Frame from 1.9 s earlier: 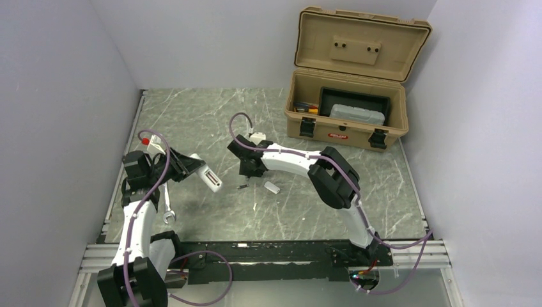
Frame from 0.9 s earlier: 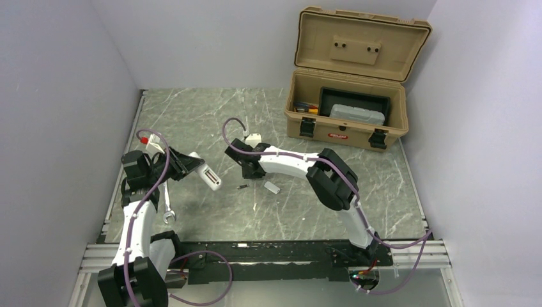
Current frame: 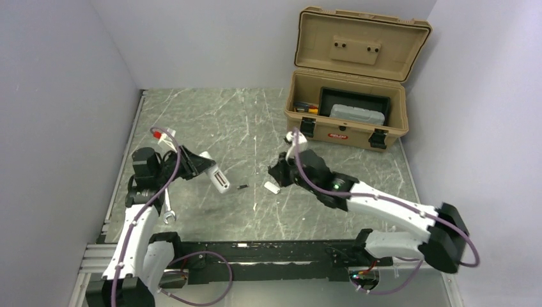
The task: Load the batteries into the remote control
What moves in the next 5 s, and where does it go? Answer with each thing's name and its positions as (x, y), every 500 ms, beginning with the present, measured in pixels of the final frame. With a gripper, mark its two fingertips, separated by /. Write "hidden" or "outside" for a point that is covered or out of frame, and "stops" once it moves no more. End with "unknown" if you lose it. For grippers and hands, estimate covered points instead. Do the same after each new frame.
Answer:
white remote control: (215, 172) (241, 179) (257, 186) (258, 186) (262, 192) (266, 188) (268, 187) stops
small dark battery: (270, 168) (281, 189) (276, 202) (273, 194) (280, 175) (282, 188) (279, 192) (276, 195) hidden hidden hidden
robot's left gripper: (212, 162)/(214, 161) (244, 171)/(246, 172) (258, 176)/(260, 178) (259, 175)/(261, 176) (262, 182)/(264, 183) (264, 177)/(265, 176) (268, 178)/(269, 176) stops
robot's right gripper: (270, 170)/(271, 170) (282, 189)/(282, 189) (277, 207)/(277, 206) (274, 197)/(275, 197) (281, 176)/(282, 175) (284, 190)/(285, 190) (278, 194)/(279, 194) (275, 198)/(276, 198) (276, 198)/(277, 198) (274, 196)/(275, 195) (272, 196)/(276, 194)

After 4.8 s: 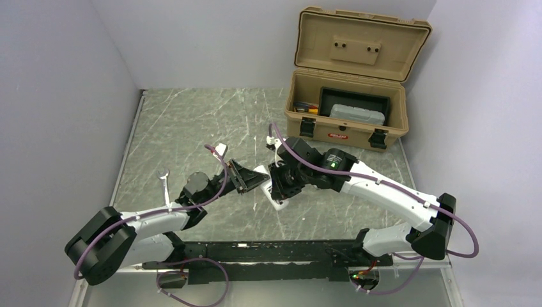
robot's right gripper: (273, 196)/(276, 195) (272, 194)/(276, 192) (271, 192)/(277, 189) (280, 189)/(287, 182) (274, 201)/(276, 184) (276, 202)/(273, 188) (278, 206)/(273, 190) (275, 207)/(271, 195) stops

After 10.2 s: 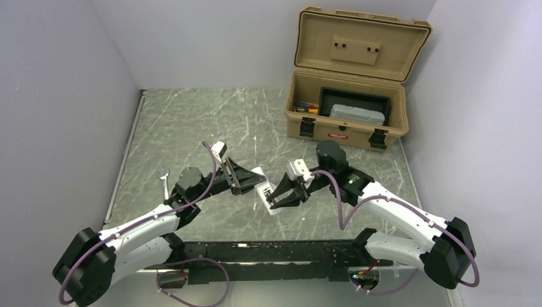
robot's right gripper: (270, 207)/(267, 200) (270, 207)/(266, 197) (275, 206)/(270, 192) (278, 196)/(277, 181) (275, 178)/(281, 159) (278, 187)/(288, 175) (277, 200)/(281, 189) (274, 199)/(276, 190) (269, 209)/(270, 200) (269, 208)/(269, 202) (268, 206)/(268, 204)

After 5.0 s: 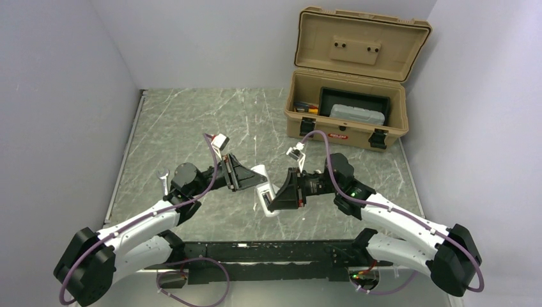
white remote control: (265, 190) (264, 191) (265, 191) (263, 186) (259, 183) (256, 182) (256, 182) (256, 182) (257, 182) (259, 183) (264, 187)
robot's left gripper: (267, 178)/(267, 177) (266, 178)/(266, 177) (267, 178)/(267, 177) (264, 178)/(266, 177) (255, 170)/(258, 168) (254, 172)/(257, 170) (254, 172)/(258, 170) (254, 172)/(258, 170) (254, 173)/(258, 171) (259, 173)/(261, 171) (265, 176)/(266, 175)
robot's right gripper: (268, 206)/(268, 204) (267, 207)/(267, 204) (268, 209)/(268, 201) (276, 190)/(286, 179) (261, 196)/(274, 185) (259, 197)/(269, 188) (257, 197)/(265, 190) (258, 197)/(263, 192) (257, 198)/(263, 193) (257, 194)/(270, 183) (271, 183)/(290, 170)

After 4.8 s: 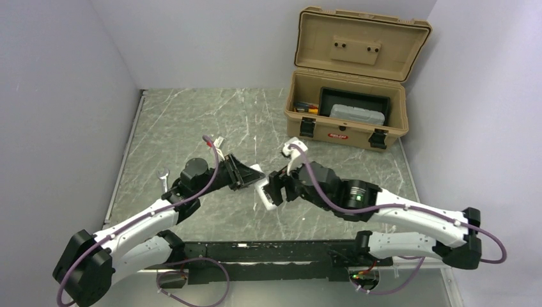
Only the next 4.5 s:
white remote control: (263, 187) (264, 187) (266, 187) (266, 187) (267, 187) (266, 187) (266, 187) (255, 182) (232, 175) (210, 171)
small dark battery: (268, 195) (269, 196) (271, 197) (272, 197) (272, 197) (272, 197) (271, 197) (260, 191) (238, 183) (217, 178)
robot's left gripper: (262, 176)/(264, 174) (266, 174)/(266, 174) (267, 175)/(267, 174) (267, 175)/(267, 175) (267, 175)/(267, 175) (267, 175)/(267, 175) (267, 175)/(267, 175) (263, 175)/(263, 175) (223, 165)/(225, 164) (205, 162)/(208, 160)
robot's right gripper: (264, 186)/(282, 173) (277, 186)/(293, 175) (268, 194)/(279, 183) (267, 194)/(274, 186) (266, 194)/(272, 188) (267, 193)/(270, 189) (266, 194)/(272, 188) (272, 190)/(284, 180) (276, 182)/(291, 174) (260, 181)/(274, 179)

